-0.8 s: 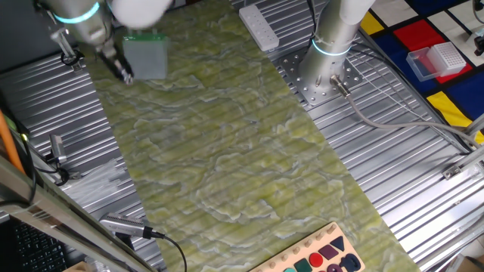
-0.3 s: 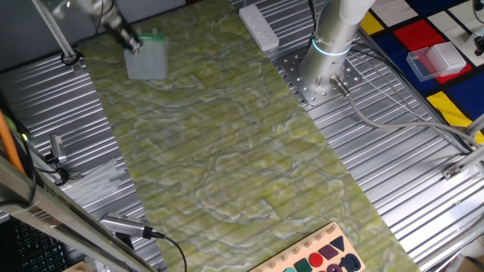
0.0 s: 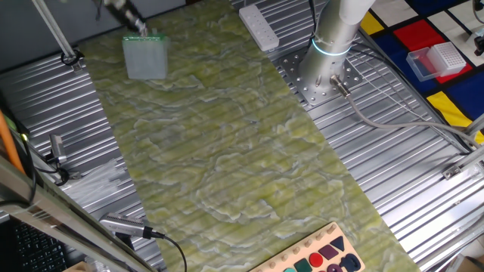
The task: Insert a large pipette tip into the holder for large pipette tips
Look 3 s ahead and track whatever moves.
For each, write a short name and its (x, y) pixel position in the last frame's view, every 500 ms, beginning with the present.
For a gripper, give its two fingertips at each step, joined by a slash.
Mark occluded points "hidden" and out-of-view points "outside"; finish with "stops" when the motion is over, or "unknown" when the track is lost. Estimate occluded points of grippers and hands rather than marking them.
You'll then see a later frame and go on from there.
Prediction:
clear large pipette tip: (145, 36) (161, 8) (167, 18) (168, 20) (168, 24) (167, 29) (167, 34)
gripper: (146, 30)/(146, 30) (164, 10)/(164, 10) (168, 21)/(168, 21) (168, 22)/(168, 22) (168, 24)/(168, 24) (167, 30)/(167, 30) (167, 35)/(167, 35)

